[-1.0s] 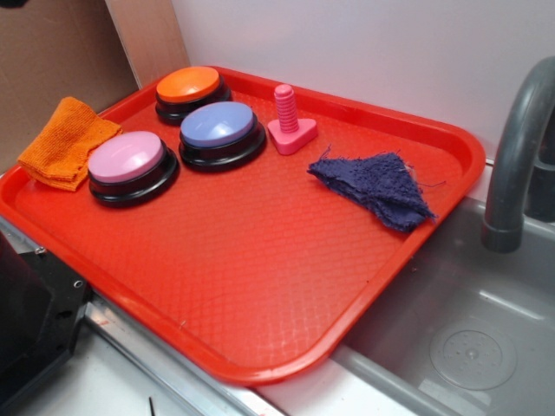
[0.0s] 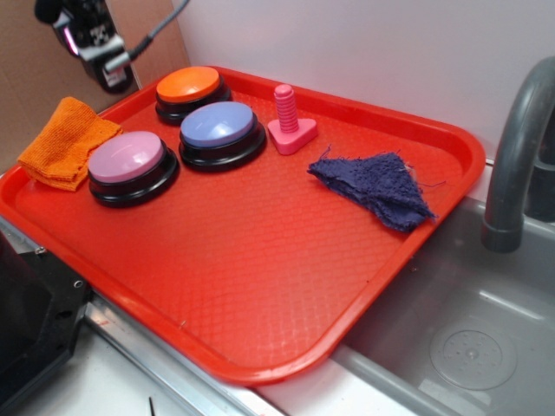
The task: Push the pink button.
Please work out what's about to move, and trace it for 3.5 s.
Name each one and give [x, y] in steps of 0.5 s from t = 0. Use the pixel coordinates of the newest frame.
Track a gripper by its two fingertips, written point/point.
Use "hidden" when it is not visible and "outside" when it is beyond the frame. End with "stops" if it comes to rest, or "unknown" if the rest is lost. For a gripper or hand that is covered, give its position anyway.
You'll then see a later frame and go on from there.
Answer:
robot's right gripper: [93, 57]/[123, 83] [94, 120]/[118, 149] [105, 136]/[127, 167] [108, 139]/[130, 170] [93, 117]/[119, 149] [88, 98]/[116, 128] [79, 82]/[110, 111] [79, 76]/[111, 103]

